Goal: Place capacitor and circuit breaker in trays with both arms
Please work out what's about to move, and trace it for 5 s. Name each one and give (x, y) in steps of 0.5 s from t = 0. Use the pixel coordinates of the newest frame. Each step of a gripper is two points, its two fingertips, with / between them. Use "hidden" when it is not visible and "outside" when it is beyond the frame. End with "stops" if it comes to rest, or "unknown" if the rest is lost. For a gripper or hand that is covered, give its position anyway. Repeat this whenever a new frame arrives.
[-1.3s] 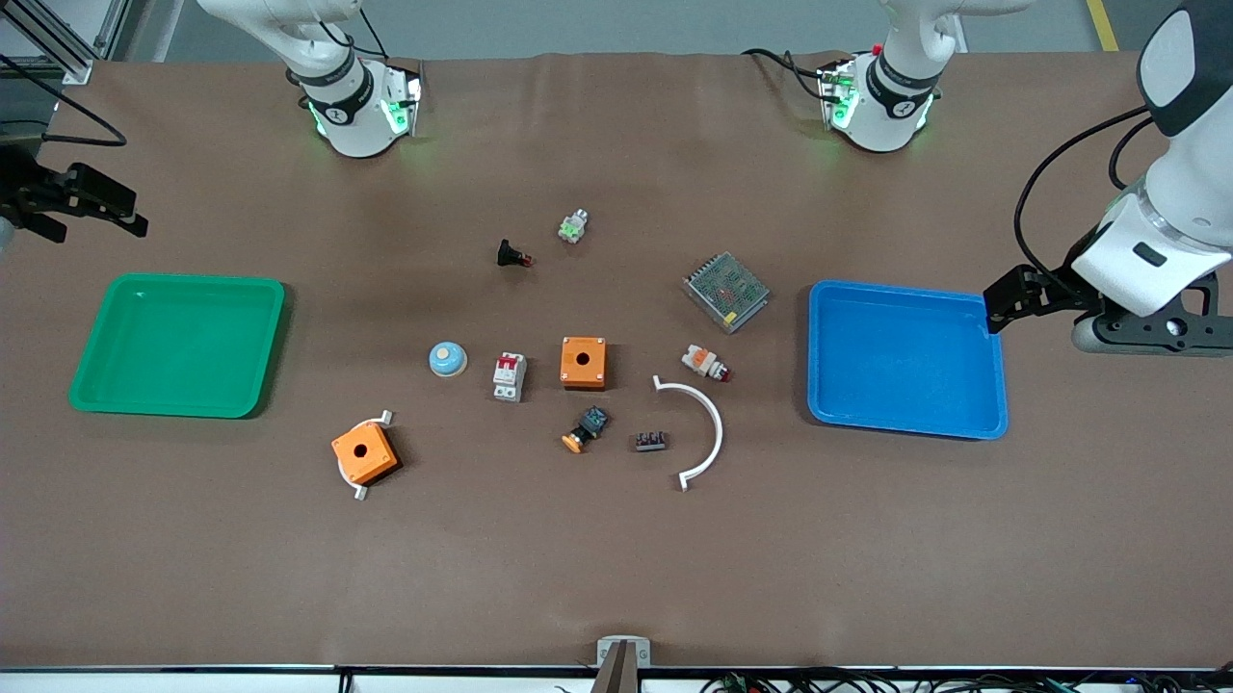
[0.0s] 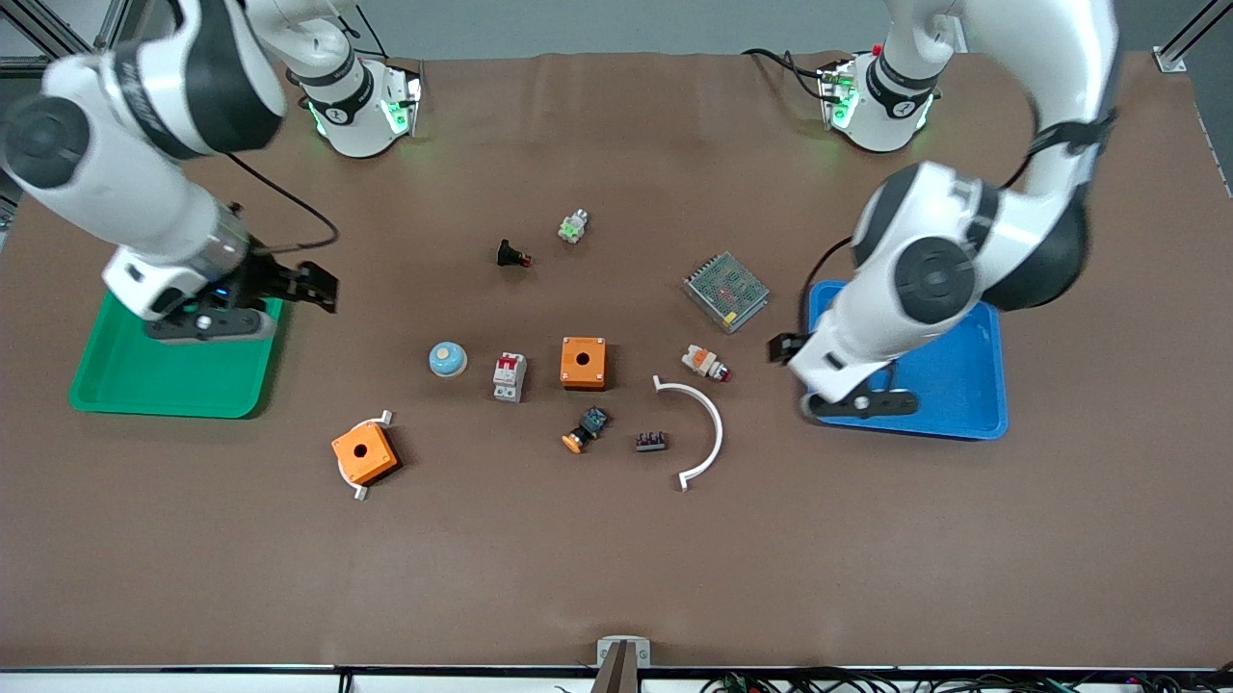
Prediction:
white and red circuit breaker: (509, 375) (509, 375) (509, 375) (509, 375) (509, 375) (479, 382) (353, 367) (215, 358) (197, 348) (204, 345) (210, 342)
robot's left gripper: (781, 361)/(844, 359) (666, 427)/(719, 411) (629, 446)/(675, 424) (621, 441)/(670, 429) (625, 439)/(672, 430) (636, 442)/(663, 437) (691, 461)/(720, 452) (783, 431)/(812, 424) (859, 380)/(888, 374) (872, 363)/(900, 359) (867, 374)/(908, 369)
robot's right gripper: (268, 312)/(332, 308) (387, 340)/(444, 340) (456, 360)/(506, 364) (486, 372)/(531, 375) (503, 372)/(526, 374) (484, 375)/(506, 378) (332, 358)/(358, 357) (193, 354)/(220, 348) (173, 343)/(197, 335) (176, 333)/(198, 325) (195, 336)/(215, 329)

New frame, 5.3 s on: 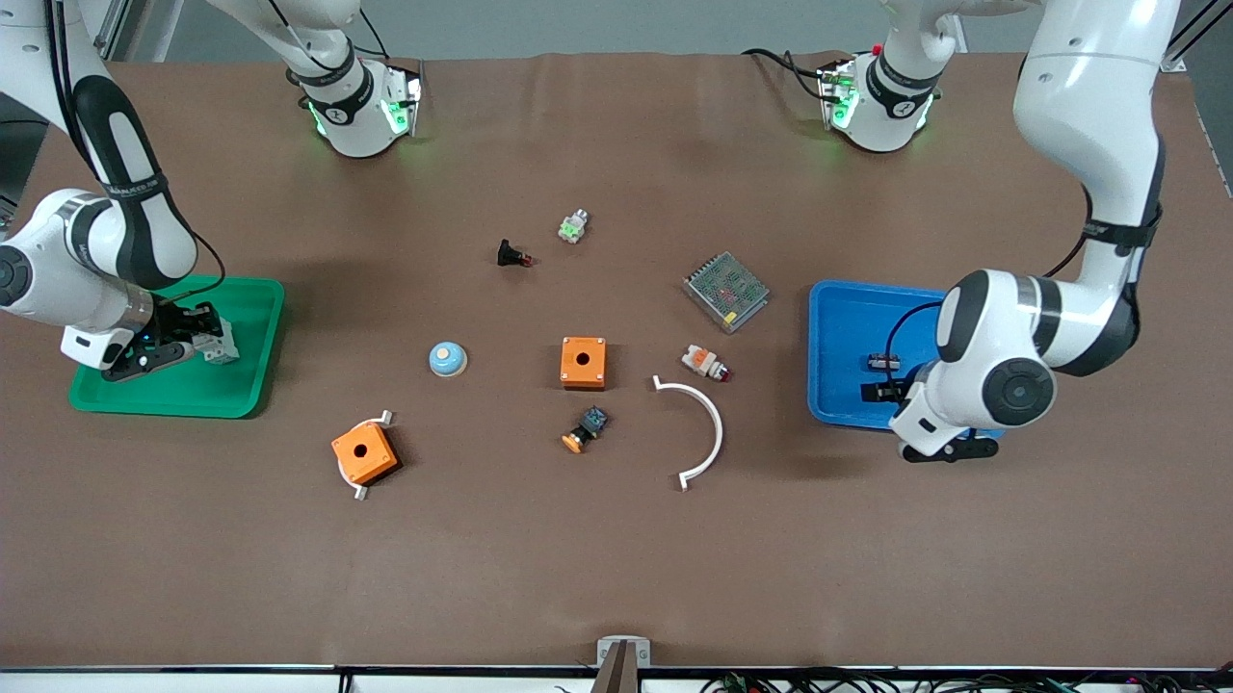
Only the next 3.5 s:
robot's left gripper: (874, 390)/(929, 385) (915, 416)/(979, 410) (1021, 410)/(1097, 405) (1048, 342)/(1129, 337) stops
robot's right gripper: (197, 338)/(217, 331) (187, 335)/(231, 317) (164, 334)/(207, 312) (170, 313)/(223, 301) (149, 278)/(218, 271) (114, 256)/(188, 250) (98, 256)/(175, 252) (89, 248)/(168, 245)

